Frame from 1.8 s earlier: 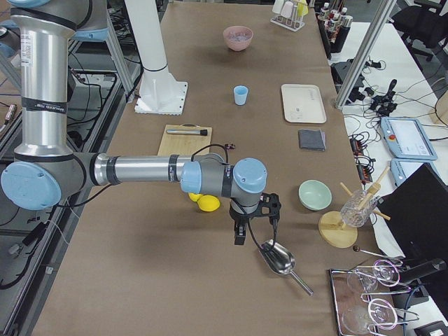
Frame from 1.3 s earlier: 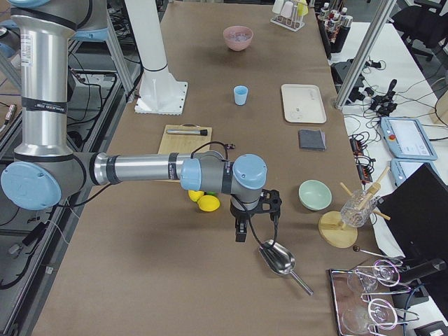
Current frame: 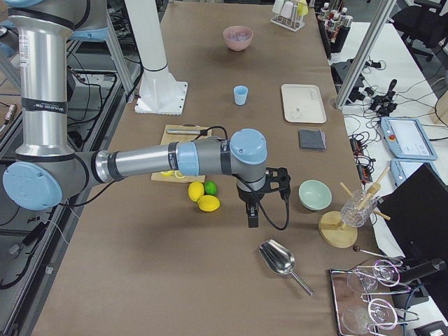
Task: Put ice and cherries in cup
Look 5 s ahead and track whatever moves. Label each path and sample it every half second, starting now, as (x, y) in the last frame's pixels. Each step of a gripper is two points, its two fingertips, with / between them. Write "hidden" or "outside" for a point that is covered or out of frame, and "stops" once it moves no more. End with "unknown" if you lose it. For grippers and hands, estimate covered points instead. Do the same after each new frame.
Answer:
robot's left gripper: outside outside (268, 6)/(263, 11) (259, 21)/(254, 26) (243, 28)/(236, 33) (239, 30)/(230, 34) (240, 30)/(230, 33) (240, 31)/(231, 34) (238, 32)/(229, 35) stops
robot's right gripper: (252, 199)/(254, 224) (256, 196)/(259, 221) (258, 191)/(260, 215) stops

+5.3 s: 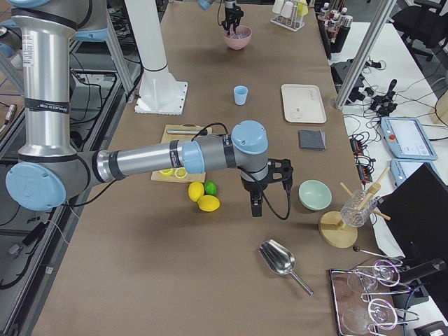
clear ice cube: (232, 34) (238, 32) (245, 29) (251, 29) (250, 44) (250, 59) (247, 77) (242, 87) hidden hidden hidden
robot's left gripper: (235, 33)/(229, 35) (234, 33)/(231, 35) (238, 31)/(234, 32) (254, 27)/(251, 29) (260, 33)/(258, 35) (252, 59)/(251, 60) (247, 80)/(247, 81) (242, 88)/(242, 90) (239, 86)/(239, 90) (242, 72)/(240, 76) (244, 45)/(239, 49)

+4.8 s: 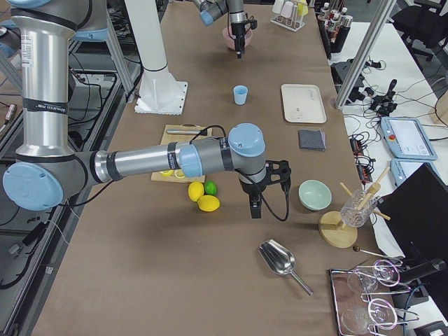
robot's left gripper: (243, 55)/(240, 59) (242, 31)/(236, 35) (237, 29)/(230, 32) (239, 32)/(232, 36) (240, 35)/(234, 38) (238, 36)/(233, 38) stops

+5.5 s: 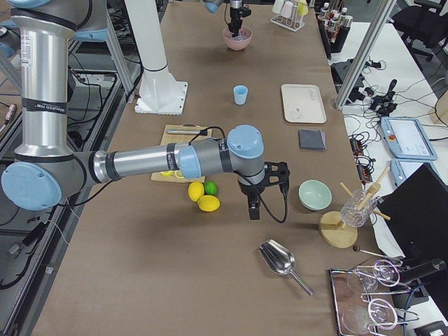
clear ice cube: (235, 36) (236, 34) (236, 32) (244, 33) (246, 44) (244, 62) (243, 80) hidden hidden hidden hidden
robot's left gripper: (237, 37)/(234, 39) (236, 38)/(234, 39) (237, 33)/(235, 34) (245, 32)/(243, 33) (251, 46)/(250, 47) (246, 75)/(246, 76) (243, 84)/(243, 85) (241, 84)/(241, 85) (239, 67)/(238, 70) (243, 38)/(239, 41) (241, 27)/(235, 31)

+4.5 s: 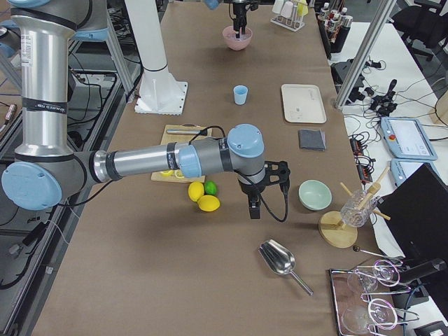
robot's left gripper: (243, 36)/(238, 40) (241, 27)/(235, 31) (241, 28)/(235, 33) (239, 32)/(235, 36) (241, 36)/(237, 39) stops

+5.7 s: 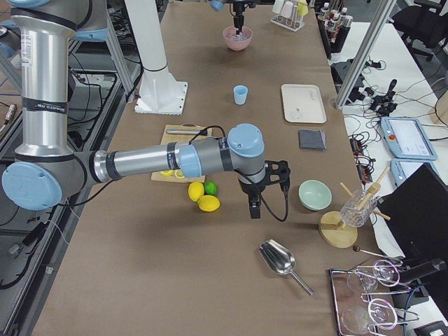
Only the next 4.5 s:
clear ice cube: (239, 34) (244, 37) (248, 47) (246, 70) hidden hidden hidden hidden hidden hidden
robot's left gripper: (240, 35)/(238, 36) (246, 34)/(244, 35) (250, 48)/(249, 48) (244, 73)/(244, 74) (241, 82)/(242, 83) (241, 82)/(242, 83) (241, 78)/(242, 79) (241, 52)/(240, 56) (253, 20)/(249, 27) outside
robot's right gripper: (256, 191)/(257, 216) (256, 191)/(257, 215) (256, 191)/(257, 215) (256, 191)/(257, 215) (256, 191)/(257, 215) (256, 191)/(257, 215) (257, 190)/(258, 214) (263, 173)/(262, 196) (271, 153)/(268, 173) (273, 135)/(269, 151)

